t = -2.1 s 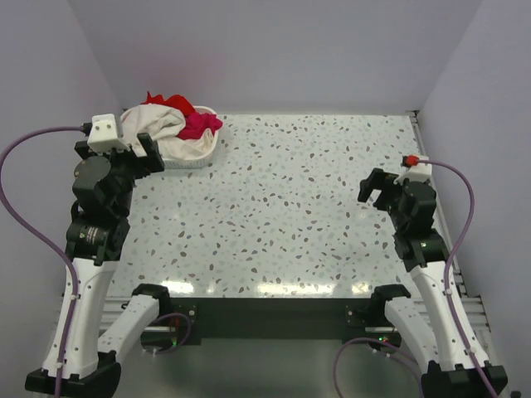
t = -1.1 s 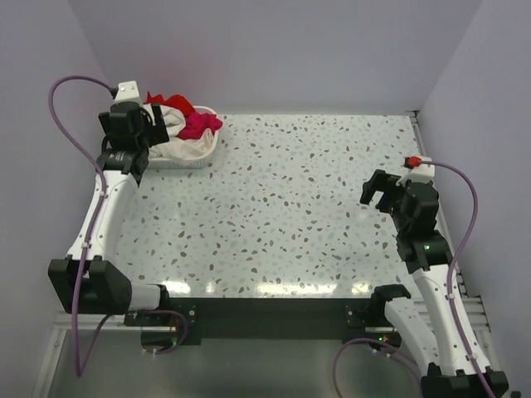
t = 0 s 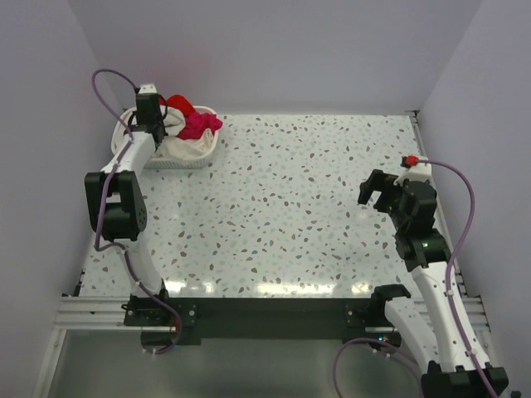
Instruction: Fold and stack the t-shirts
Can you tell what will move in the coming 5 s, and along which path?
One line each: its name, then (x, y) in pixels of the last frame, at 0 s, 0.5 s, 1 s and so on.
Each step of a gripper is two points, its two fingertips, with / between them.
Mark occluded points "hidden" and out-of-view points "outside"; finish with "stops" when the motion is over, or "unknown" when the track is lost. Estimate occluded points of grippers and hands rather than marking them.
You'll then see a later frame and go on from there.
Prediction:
white t-shirt with red print: (163, 134) (164, 134) (185, 136) (237, 153) (238, 201) (238, 209) stops
robot's left gripper: (152, 132)/(153, 132) (143, 109)/(143, 109) (181, 71)/(181, 72) (211, 76)/(211, 76) (190, 145)/(216, 142) (206, 201)/(233, 202) (212, 230)/(237, 230) (221, 242)/(244, 244) (225, 262)/(247, 265) (234, 269)/(255, 273) (243, 263)/(263, 267)
robot's right gripper: (362, 184)/(392, 189) (361, 183)/(391, 188) (359, 184)/(388, 189) (358, 185)/(387, 190) (351, 189)/(378, 194) (313, 210)/(336, 211) (298, 214)/(320, 214) (296, 213)/(309, 213) (299, 213)/(300, 213) stops

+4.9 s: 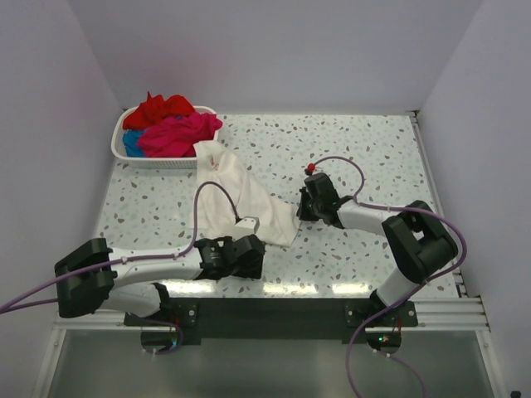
white t-shirt with red print: (238, 209) (238, 209) (238, 209) (239, 209) (239, 209) (240, 209) (243, 207) (262, 194) (271, 184) (274, 193) (270, 207)
robot's left gripper: (241, 265)/(261, 269) (242, 265)/(260, 269) (249, 264)/(253, 265) (258, 260)/(271, 264) (257, 263)/(269, 267) (259, 267)/(263, 268) (257, 262)/(257, 262) (196, 175)/(196, 175) (115, 127)/(115, 127) (121, 140)/(121, 140) (157, 161)/(157, 161)
robot's right gripper: (298, 214)/(298, 214) (298, 214)/(298, 214) (298, 214)/(298, 214) (297, 214)/(297, 214) (297, 214)/(297, 214) (297, 214)/(297, 214) (299, 216)/(299, 216) (348, 174)/(348, 174) (426, 124)/(426, 124) (435, 101)/(435, 101) (339, 174)/(359, 177)

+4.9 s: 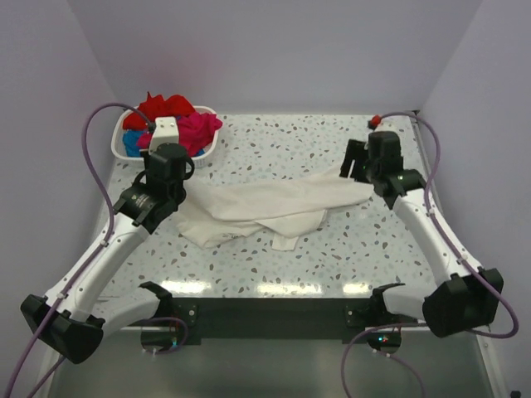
white t-shirt with red print: (270, 207) (270, 207) (270, 207) (270, 208) (268, 212) (271, 212) (273, 211) (273, 211) (273, 211) (271, 204) (257, 160)
robot's left gripper: (156, 161)/(156, 161) (160, 166)/(160, 166) (162, 169)/(162, 169) (162, 169)/(162, 169) (160, 169)/(160, 169) (165, 170)/(165, 170) (166, 170)/(166, 170) (167, 172)/(167, 172) (167, 172)/(167, 172) (165, 165)/(165, 165) (117, 73)/(117, 73)
robot's right gripper: (343, 167)/(365, 171) (309, 220)/(326, 221) (301, 223)/(315, 225) (309, 225)/(309, 225) (339, 190)/(341, 190) (331, 215)/(349, 215) (337, 226)/(351, 228) (335, 225)/(348, 227) (338, 227)/(343, 228) (349, 200)/(349, 200) (408, 112)/(409, 112)

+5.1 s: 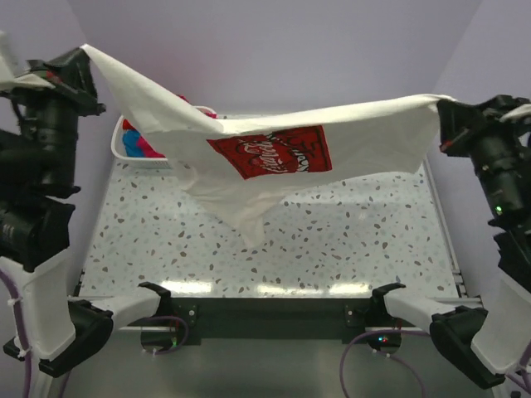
white t-shirt with red print: (253, 148) (298, 203) (278, 215) (278, 216) (278, 217) (280, 215) (297, 205) (302, 207) stops
robot's left gripper: (81, 46)/(81, 46) (9, 57)/(9, 57) (176, 42)/(176, 42) (157, 39)/(157, 39) (32, 61)/(32, 61) (181, 17)/(181, 17) (233, 78)/(260, 84) (233, 90)/(264, 99) (227, 162)/(253, 169) (230, 188)/(254, 192) (235, 178)/(258, 180)
robot's right gripper: (446, 98)/(446, 98) (507, 126)/(507, 126) (416, 111)/(417, 111) (437, 109)/(438, 109) outside (452, 113)/(452, 114) (387, 102)/(420, 107) (368, 143)/(400, 149) (350, 175)/(378, 181) (339, 190)/(364, 197) (335, 188)/(359, 195)

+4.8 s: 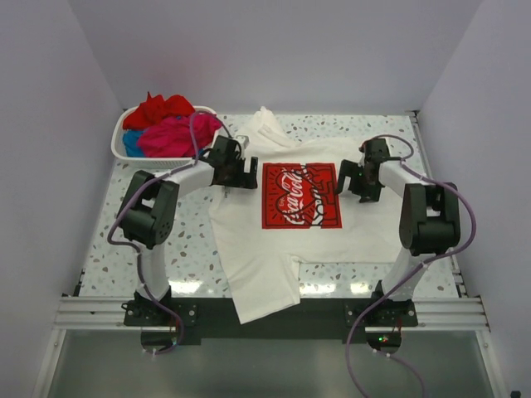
white t-shirt with red print: (302, 207) (302, 195) (302, 186) (302, 186) (302, 186) (302, 183) (302, 180) stops
robot's left gripper: (233, 184)/(256, 186) (237, 168)/(260, 170) (241, 152)/(263, 153) (226, 155)/(251, 158) (224, 194)/(248, 196) (230, 179)/(253, 181) (226, 172)/(250, 173) (199, 222)/(227, 223) (207, 240)/(231, 240) (212, 252)/(230, 252) (222, 253)/(228, 253)
robot's right gripper: (335, 193)/(360, 200) (334, 180)/(357, 187) (331, 170)/(354, 177) (335, 180)/(360, 187) (332, 202)/(356, 208) (329, 193)/(353, 200) (327, 186)/(350, 192) (338, 191)/(363, 197) (343, 204)/(367, 212) (349, 204)/(373, 214) (351, 205)/(375, 216)

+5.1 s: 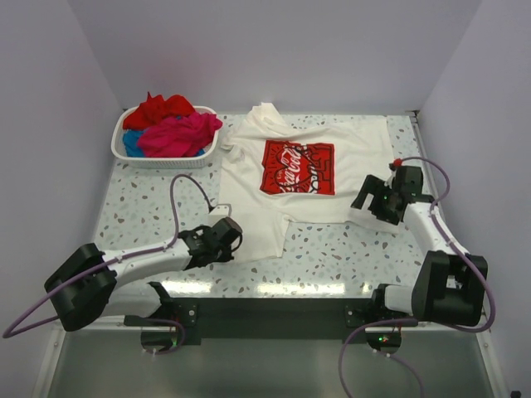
white t-shirt with red print: (302, 177) (302, 177) (302, 178) (302, 178) (302, 179) (303, 181) (304, 188) stops
robot's left gripper: (226, 253)/(228, 253) (229, 252)/(229, 252) (227, 246)/(227, 246) (225, 247)/(225, 247) (225, 247)/(225, 247) (227, 246)/(227, 246) (229, 250)/(229, 250) (229, 251)/(229, 251) (240, 205)/(240, 205) (243, 200)/(245, 200) (217, 254)/(239, 255)
robot's right gripper: (353, 205)/(376, 216) (365, 210)/(388, 225) (377, 215)/(400, 232) (381, 222)/(400, 237) (395, 223)/(397, 225) (403, 221)/(403, 221) (409, 222)/(409, 222) (409, 223)/(409, 223) (401, 206)/(401, 206) (397, 193)/(397, 193) (391, 202)/(391, 202)

